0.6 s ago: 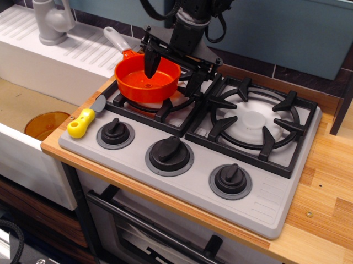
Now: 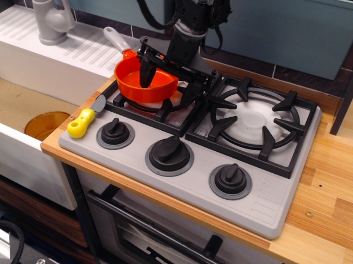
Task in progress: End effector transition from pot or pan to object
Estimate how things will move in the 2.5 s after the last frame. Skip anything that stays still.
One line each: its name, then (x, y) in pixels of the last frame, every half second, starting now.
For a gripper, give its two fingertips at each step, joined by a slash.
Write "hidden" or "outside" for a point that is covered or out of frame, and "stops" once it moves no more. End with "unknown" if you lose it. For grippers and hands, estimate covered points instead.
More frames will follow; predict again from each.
black robot gripper: (145, 87)/(184, 106) (131, 82)/(173, 103) (114, 68)/(158, 93) (66, 85)/(104, 110) (59, 99)/(96, 122) (54, 111)/(90, 131)

